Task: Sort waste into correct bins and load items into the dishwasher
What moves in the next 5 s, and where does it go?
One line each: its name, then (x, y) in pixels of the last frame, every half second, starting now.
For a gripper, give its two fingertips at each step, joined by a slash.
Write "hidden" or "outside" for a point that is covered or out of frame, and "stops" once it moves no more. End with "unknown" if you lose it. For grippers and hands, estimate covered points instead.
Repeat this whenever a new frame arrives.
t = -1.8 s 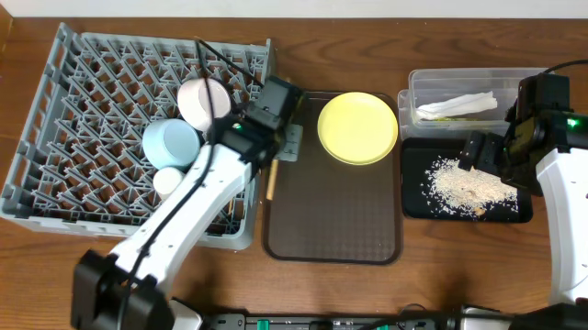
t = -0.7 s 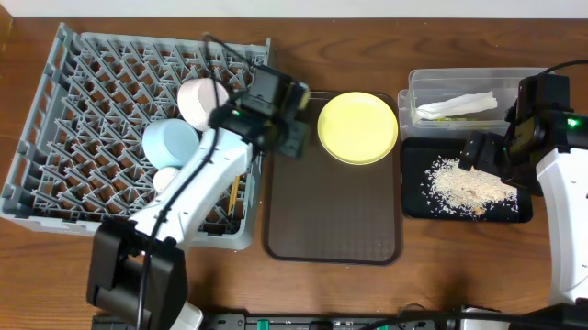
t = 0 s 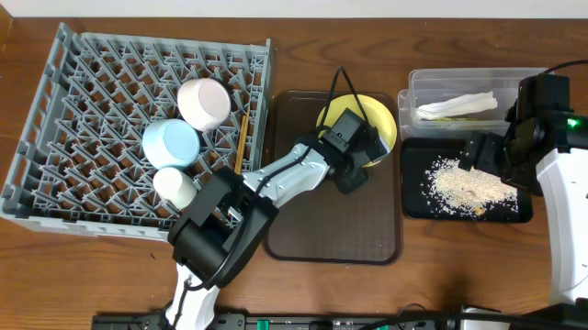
yellow plate: (356, 130) (329, 145) (331, 130) (277, 97) (258, 93) (255, 102) (252, 108) stops
robot's left gripper: (354, 163)/(364, 183) (353, 179)/(354, 181) (355, 152)/(356, 154) (301, 96)/(303, 97) (273, 84)/(274, 84) (233, 79)/(259, 74) (182, 163)/(219, 153) (170, 188)/(211, 182) (155, 218)/(200, 218) stops
robot's right gripper: (467, 162)/(517, 181) (467, 162)/(517, 181) (467, 162)/(517, 181) (467, 162)/(517, 181) (467, 162)/(517, 181) (466, 160)/(516, 179) (420, 124)/(466, 126) (428, 149)/(477, 150) (440, 198)/(493, 199) (439, 213)/(491, 215) (440, 191)/(495, 187)

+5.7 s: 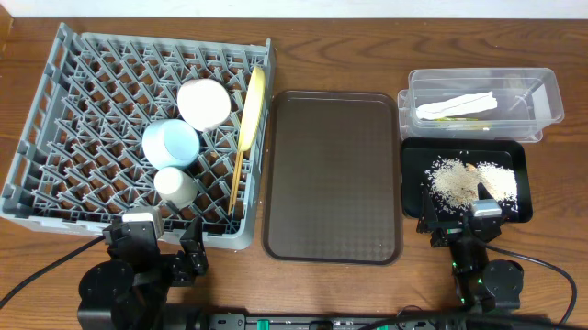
robot's left gripper: (156, 221)/(201, 221) (156, 221)/(201, 221) (156, 221)/(201, 221) (166, 220)/(208, 220) (172, 187)/(212, 188) stops

